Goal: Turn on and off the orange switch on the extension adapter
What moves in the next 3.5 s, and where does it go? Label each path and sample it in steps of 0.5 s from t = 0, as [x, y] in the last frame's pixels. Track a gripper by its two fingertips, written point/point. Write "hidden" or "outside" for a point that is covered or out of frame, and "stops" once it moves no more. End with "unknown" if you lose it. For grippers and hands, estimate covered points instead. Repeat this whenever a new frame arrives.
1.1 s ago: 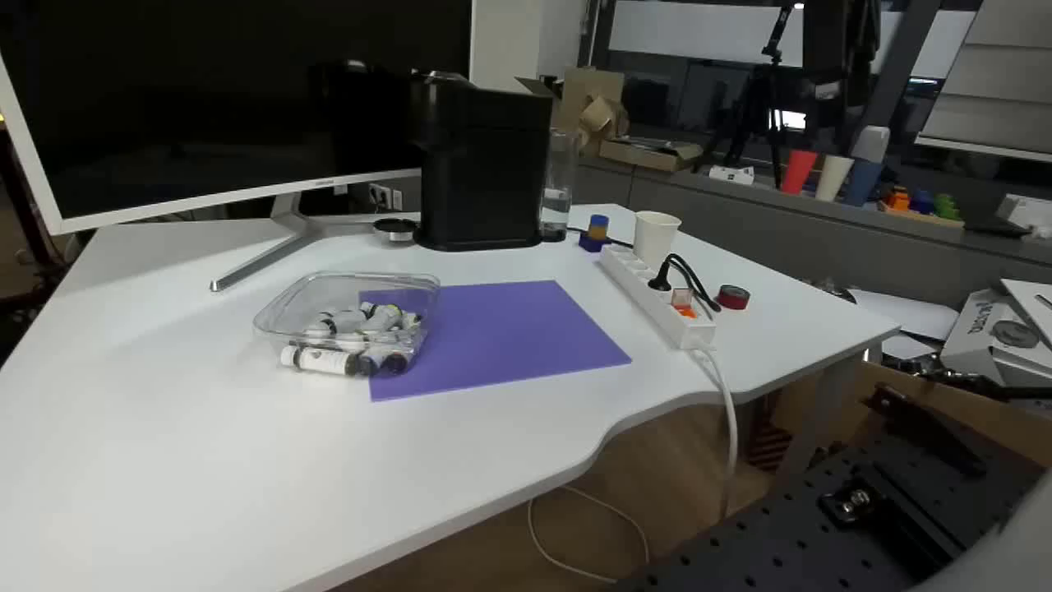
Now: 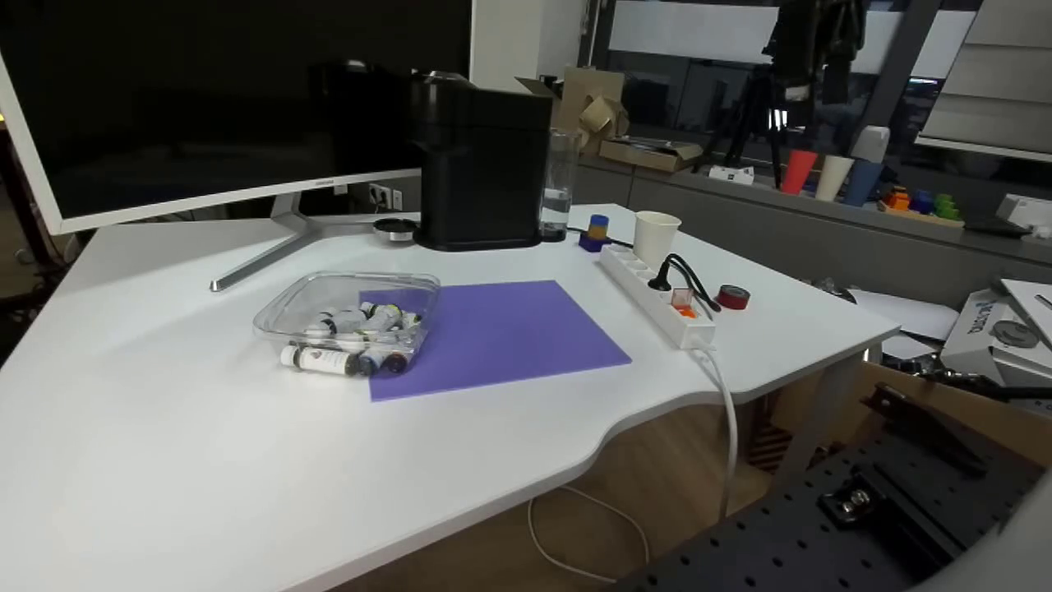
black robot gripper: [791, 145]/[833, 135] [754, 186]/[790, 178] [724, 235]/[737, 234] [718, 253]/[727, 254] [715, 266]/[723, 268] [713, 291]/[721, 293] [702, 305]/[710, 307] [692, 309]/[700, 311]

